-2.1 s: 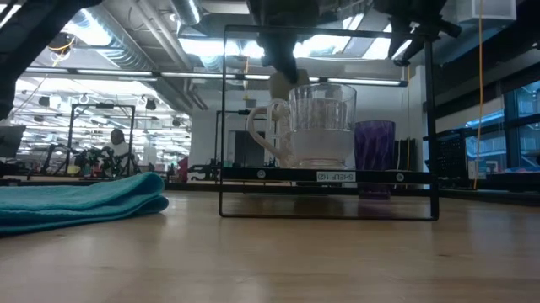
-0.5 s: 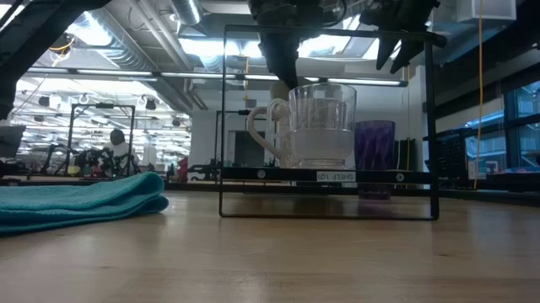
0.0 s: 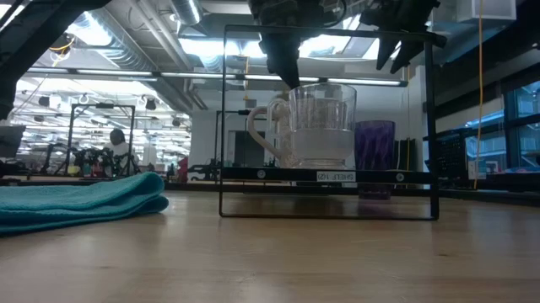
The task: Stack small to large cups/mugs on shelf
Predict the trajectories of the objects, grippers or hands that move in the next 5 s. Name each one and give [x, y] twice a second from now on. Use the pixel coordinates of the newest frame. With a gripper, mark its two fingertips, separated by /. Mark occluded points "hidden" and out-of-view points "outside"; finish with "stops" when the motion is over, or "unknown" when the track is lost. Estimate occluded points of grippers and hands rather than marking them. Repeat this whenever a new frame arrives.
robot's left gripper: [296, 90]/[296, 90] [301, 89]/[302, 87] [305, 89]/[306, 87] [289, 88]/[290, 86] [269, 90]/[270, 88] [257, 110]/[258, 109] [266, 121]/[267, 120] [276, 115]/[277, 114] [263, 119]/[264, 118] [257, 75]/[258, 73] [246, 81]/[247, 79]
robot's right gripper: [379, 70]/[391, 73] [379, 70]/[391, 74] [379, 71]/[391, 74] [381, 71]/[392, 74] [388, 74]/[400, 77] [387, 74]/[399, 76] [385, 73]/[397, 75] [385, 73]/[397, 75] [384, 73]/[396, 76] [394, 98]/[406, 101] [380, 123]/[392, 125]

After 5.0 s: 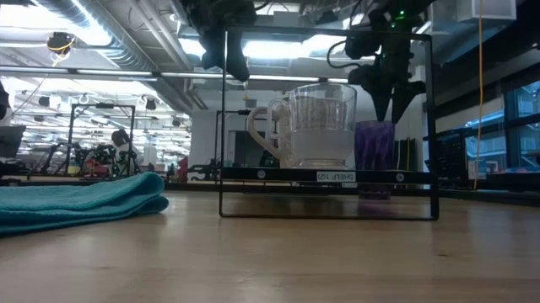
purple plastic cup: [375, 159] [368, 158] [368, 158] [368, 158] [367, 158] [362, 145] [339, 98] [316, 94] [303, 105] [297, 110] [294, 113]
robot's left gripper: [246, 81]/[247, 79] [245, 82]/[246, 80] [245, 82]/[246, 80] [245, 82]/[246, 80] [245, 82]/[246, 80] [244, 82]/[245, 81] [244, 83]/[245, 81] [243, 83]/[244, 81] [233, 89]/[234, 87] stops
robot's right gripper: [380, 123]/[392, 125] [383, 128]/[395, 129] [375, 127]/[387, 129] [373, 136]/[384, 137] [373, 138]/[381, 139] [372, 132]/[372, 132] [356, 85]/[356, 85] [328, 84]/[328, 84] [315, 97]/[315, 97] [306, 104]/[306, 104] [304, 105]/[305, 106]

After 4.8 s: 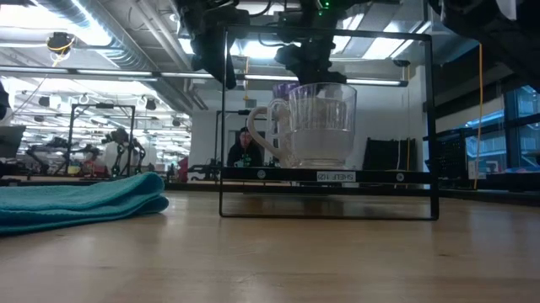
purple plastic cup: [294, 112] [294, 115] [296, 123] stops
robot's left gripper: [233, 89]/[234, 87] [233, 89]/[234, 87] [233, 89]/[234, 87] [233, 89]/[234, 87] [233, 89]/[234, 87] [237, 85]/[238, 84] outside outside outside outside outside
robot's right gripper: [304, 105]/[304, 106] [305, 106]/[305, 107] [304, 116]/[305, 116] [302, 116]/[304, 116] [303, 113]/[309, 115] [319, 65]/[325, 68] outside outside outside outside outside

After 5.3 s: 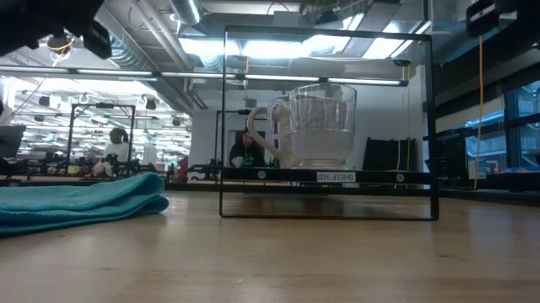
robot's left gripper: outside [123, 1]/outside [134, 28]/[130, 23] [141, 40]/[138, 35] [144, 76]/[142, 72] stops
robot's right gripper: outside outside outside [490, 5]/[469, 16] [479, 40]/[460, 47] stops

